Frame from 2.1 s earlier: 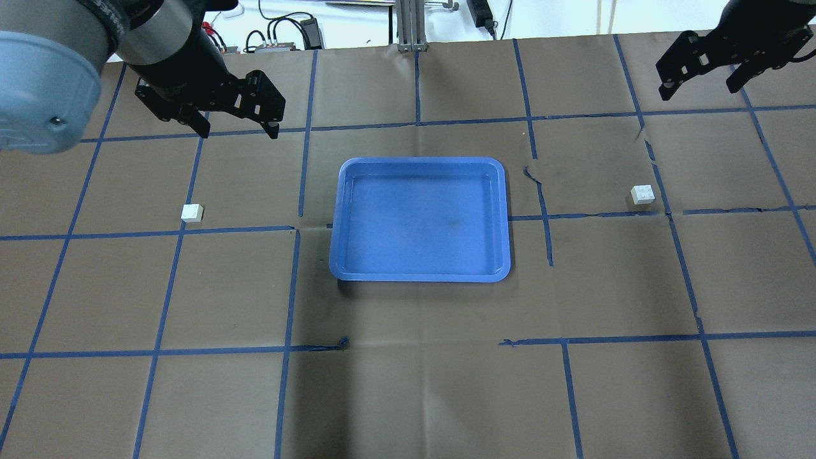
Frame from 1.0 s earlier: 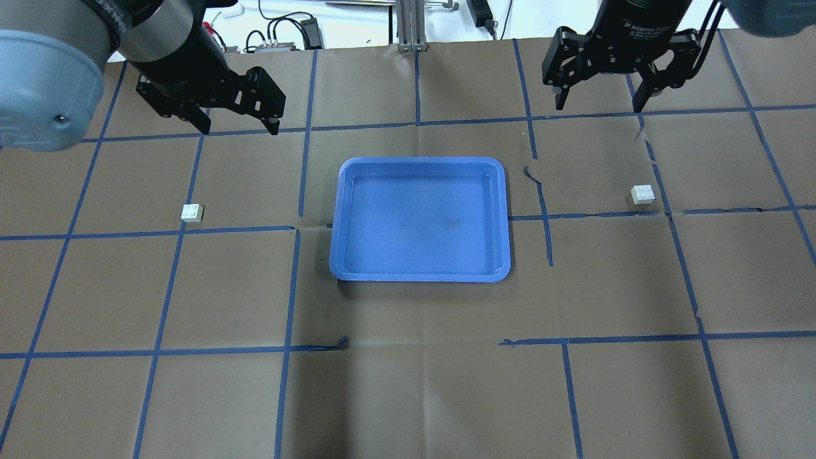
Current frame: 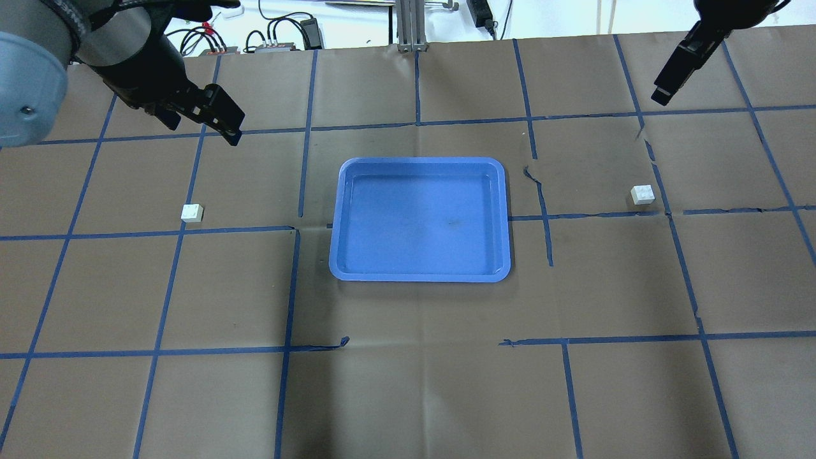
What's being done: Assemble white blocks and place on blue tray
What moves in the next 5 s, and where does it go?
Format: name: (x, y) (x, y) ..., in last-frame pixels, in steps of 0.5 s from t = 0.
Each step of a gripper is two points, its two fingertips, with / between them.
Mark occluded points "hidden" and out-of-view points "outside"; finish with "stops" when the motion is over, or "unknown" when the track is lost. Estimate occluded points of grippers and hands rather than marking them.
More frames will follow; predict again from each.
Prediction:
white block: (192, 213) (192, 213) (192, 213) (192, 213) (192, 213) (192, 213) (192, 213) (191, 207) (192, 192) (260, 173) (338, 173)
robot's left gripper: (181, 126)/(236, 140) (161, 139)/(202, 162) (172, 151)/(195, 181) (171, 159)/(170, 196) (175, 175)/(170, 213) (187, 191)/(181, 227) (191, 199)/(186, 231) (191, 203)/(187, 224) (191, 186)/(189, 200) (253, 161)/(250, 176) (334, 169)/(333, 184)
robot's right gripper: (658, 100)/(693, 63) (679, 105)/(690, 64) (697, 127)/(690, 84) (692, 155)/(680, 114) (656, 190)/(646, 150) (645, 206)/(637, 168) (643, 211)/(635, 174) (642, 208)/(636, 176) (646, 207)/(640, 180) (644, 204)/(640, 183) (647, 195)/(644, 180)

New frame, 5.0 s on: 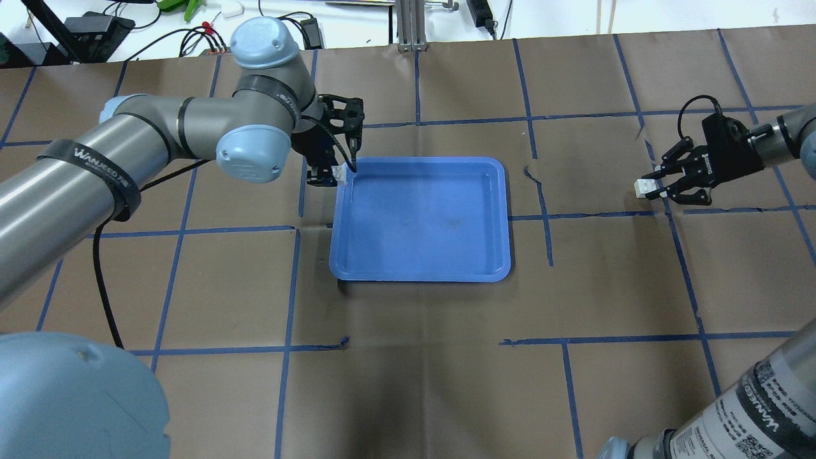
white block: (338, 173) (392, 201) (409, 219) (414, 222) (417, 228) stops
white block: (645, 187) (650, 158) (630, 133) (610, 137) (596, 151) (583, 175) (562, 192) (525, 202) (483, 210) (447, 217) (445, 223)
robot's left gripper: (334, 169)/(333, 184) (389, 195)/(389, 210) (406, 211)/(406, 226) (408, 215)/(408, 230) (413, 217)/(413, 233) (405, 193)/(405, 233) (358, 172)/(360, 215) (311, 161)/(322, 207) (259, 157)/(291, 196) (222, 144)/(277, 162) (207, 146)/(270, 151)
robot's right gripper: (647, 195)/(644, 180) (650, 166)/(648, 150) (629, 142)/(627, 125) (608, 146)/(604, 128) (598, 161)/(593, 143) (586, 185)/(581, 167) (566, 205)/(561, 188) (526, 212)/(522, 195) (479, 218)/(477, 202) (448, 224)/(447, 209) (445, 232)/(444, 216)

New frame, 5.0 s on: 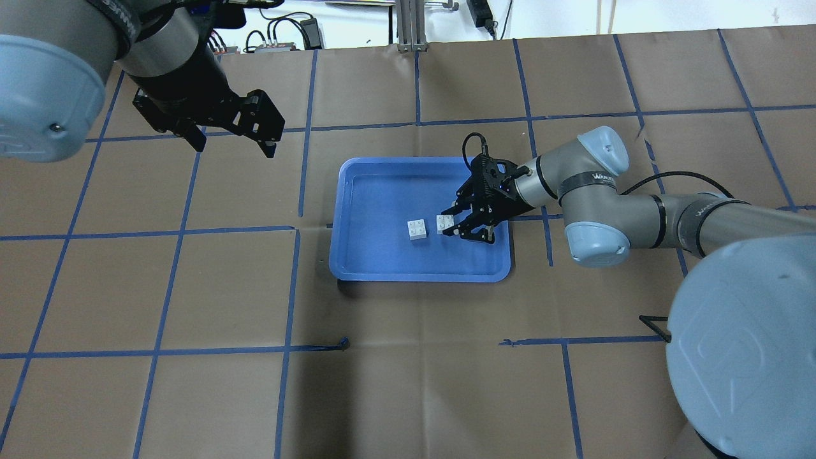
robot's right gripper: (445, 232)/(444, 216) (440, 236)/(439, 221) (436, 238)/(435, 222) (435, 236)/(435, 220) (434, 237)/(434, 222) (432, 239)/(431, 223) (431, 238)/(431, 223) (430, 239)/(429, 220) (430, 242)/(429, 215) (434, 230)/(436, 191) (443, 206)/(456, 171)

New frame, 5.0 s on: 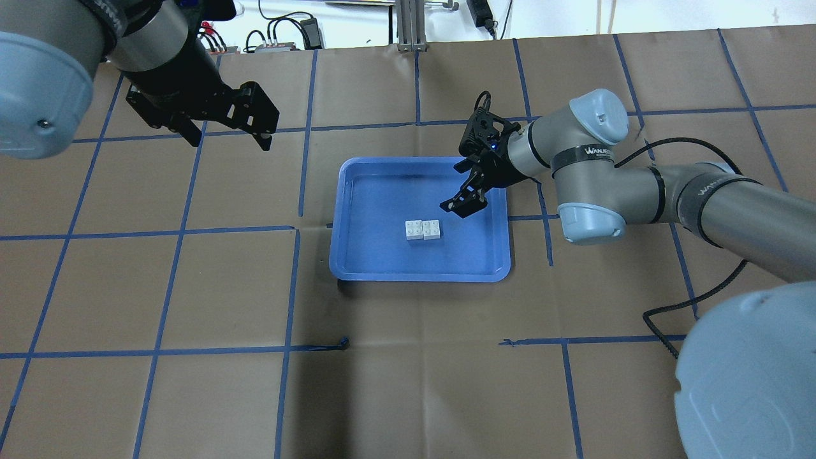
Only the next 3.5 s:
robot's right gripper: (443, 206)/(456, 171) (461, 198)/(486, 171) (480, 193)/(514, 173) (502, 179)/(546, 169) (536, 148)/(590, 139) (562, 134)/(622, 128) (575, 126)/(645, 124) (563, 123)/(633, 121)

